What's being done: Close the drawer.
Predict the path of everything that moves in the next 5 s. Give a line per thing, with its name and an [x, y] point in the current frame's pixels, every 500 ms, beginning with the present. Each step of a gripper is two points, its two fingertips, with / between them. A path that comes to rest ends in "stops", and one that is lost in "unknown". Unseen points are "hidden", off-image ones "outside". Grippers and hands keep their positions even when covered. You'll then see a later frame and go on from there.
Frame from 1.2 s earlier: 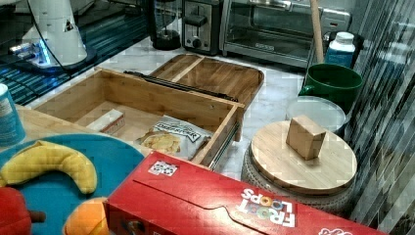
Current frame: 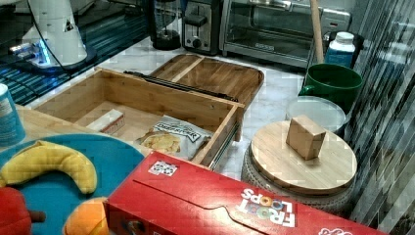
wooden drawer with black handle: [144, 117] [144, 117] [144, 117] [144, 117] [144, 117] [144, 117] [138, 123] [130, 130] [118, 143] [103, 159] [88, 175]
bag of potato chips: [172, 140] [172, 140] [172, 140] [172, 140] [172, 140] [172, 140] [167, 144] [160, 151] [155, 157] hidden hidden
small white and red box: [104, 124] [104, 124] [104, 124] [104, 124] [104, 124] [104, 124] [98, 129] [89, 135] [83, 140] hidden hidden
robot gripper: outside outside [220, 32]/[224, 32] [215, 49]/[218, 48] [204, 70]/[207, 69] [190, 81]/[193, 81] [179, 90]/[182, 89] [170, 98]/[173, 97] [163, 109]/[166, 109] [151, 126]/[155, 126] [139, 143]/[143, 143]

